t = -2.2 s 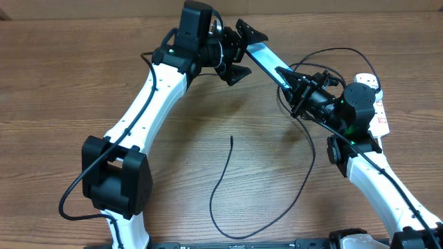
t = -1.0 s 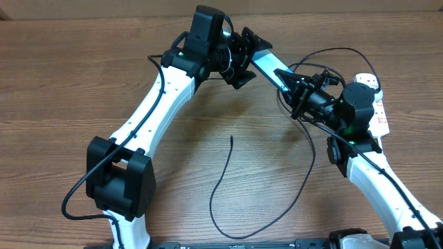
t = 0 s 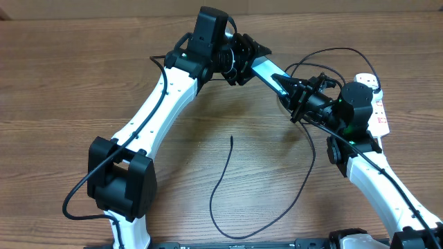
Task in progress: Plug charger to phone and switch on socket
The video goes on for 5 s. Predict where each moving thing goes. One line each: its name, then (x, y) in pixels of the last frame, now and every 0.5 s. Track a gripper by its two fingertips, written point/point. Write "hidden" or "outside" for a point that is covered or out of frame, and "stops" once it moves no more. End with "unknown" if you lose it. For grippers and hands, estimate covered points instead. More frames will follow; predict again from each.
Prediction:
blue-screen Galaxy smartphone: (271, 75) (270, 77) (268, 74) (265, 72) (201, 58) (170, 78) (165, 94) (163, 100) (155, 99) (150, 98) (150, 98)
robot's left gripper: (259, 69)/(269, 52) (263, 63)/(265, 58) (264, 61)/(264, 60) (253, 56)/(253, 55) (192, 47)/(192, 46) (167, 63)/(167, 63) (168, 75)/(169, 74) (168, 80)/(168, 79) (152, 76)/(152, 76) stops
robot's right gripper: (272, 79)/(272, 79) (272, 79)/(272, 79) (274, 76)/(271, 81) (276, 64)/(266, 95) (270, 71)/(266, 96) (268, 69)/(278, 96) (239, 117)/(269, 130) (226, 142)/(256, 148) (224, 144)/(256, 149) (224, 147)/(254, 151) (233, 148)/(240, 148)

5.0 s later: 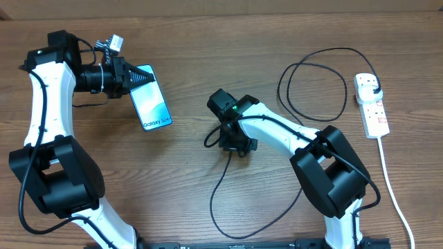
blue-screen Galaxy smartphone: (150, 98) (150, 98) (151, 84) (156, 66) (173, 31) (179, 15) (186, 16) (192, 16) stops
black charger cable: (293, 136) (293, 136) (292, 128) (292, 121) (289, 115) (287, 112) stops
robot's left gripper: (152, 78)/(152, 77) (152, 78)/(152, 77) (156, 69)/(156, 69) (157, 46)/(157, 46) outside outside outside outside outside stops
robot's right gripper: (233, 148)/(240, 148) (235, 148)/(235, 148) (228, 135)/(229, 135) (234, 98)/(234, 98) (221, 85)/(221, 85) (214, 70)/(214, 70) (213, 67)/(213, 67) stops

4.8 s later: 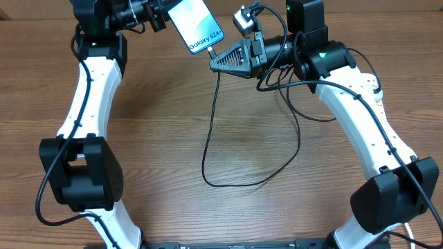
blue-screen Galaxy smartphone: (192, 17) (192, 18) (192, 19) (192, 20) (193, 20) (193, 19) (194, 19) (195, 19) (203, 36) (187, 35) (180, 36)
black charger cable: (286, 110) (286, 110) (286, 110) (286, 110) (286, 110) (286, 109) (286, 109) (286, 109) (284, 115) (280, 115) (278, 115)
robot's left gripper: outside outside outside outside outside outside outside outside (207, 9)/(207, 8) (189, 7)/(189, 7) (183, 8)/(183, 7)
robot's right gripper: (213, 67)/(213, 67) (213, 67)/(213, 67) (213, 68)/(213, 68) (213, 66)/(213, 66) (213, 66)/(213, 66) (212, 64)/(212, 64) (212, 63)/(212, 63) (212, 62)/(212, 62) (208, 46)/(217, 62) (209, 46)/(220, 64) (241, 60)/(262, 81)

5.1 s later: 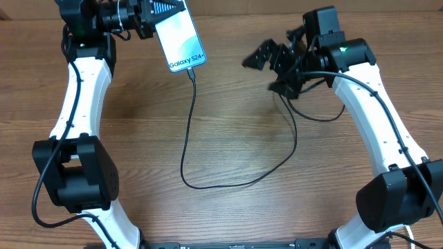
blue-screen Galaxy smartphone: (179, 36) (198, 53) (215, 92) (226, 120) (229, 123) (228, 123) (227, 126) (226, 129) (228, 134) stops
black charger cable: (278, 115) (281, 120) (285, 129) (286, 134) (286, 134) (286, 134) (286, 135) stops
robot's left gripper: (183, 8)/(183, 8) (204, 32)/(204, 32) (219, 83)/(219, 83) (235, 106)/(235, 106) (234, 107)/(234, 107) (231, 108)/(231, 107) (231, 111)/(231, 111) (230, 115)/(230, 115) (230, 118)/(231, 118) stops
robot's right gripper: (248, 68)/(272, 89) (275, 83)/(305, 100) stops

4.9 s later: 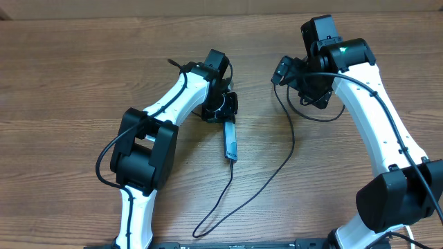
robot's left gripper: (233, 120)/(233, 120) (230, 119)/(231, 119) (231, 120)/(231, 120) (231, 122)/(232, 122) (227, 120)/(230, 119) (223, 120)/(229, 118) (224, 119)/(228, 118) (223, 119)/(228, 118) (222, 120)/(229, 118) (220, 120)/(232, 116) (217, 120)/(238, 112)

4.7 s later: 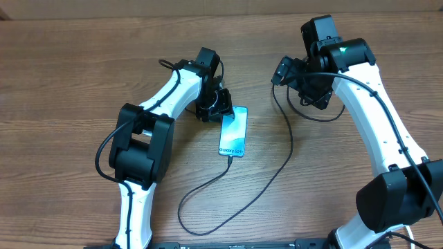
robot's left gripper: (220, 120)/(233, 116) (209, 121)/(237, 112) (179, 97)/(211, 95) (167, 75)/(209, 85) stops
robot's right gripper: (276, 82)/(307, 100) (276, 83)/(307, 100) (276, 83)/(307, 100) (276, 83)/(307, 100) (275, 83)/(306, 99) (313, 77)/(339, 98) (377, 75)/(401, 99) (385, 69)/(411, 91) (370, 83)/(394, 103) (364, 83)/(386, 102) (366, 79)/(388, 96)

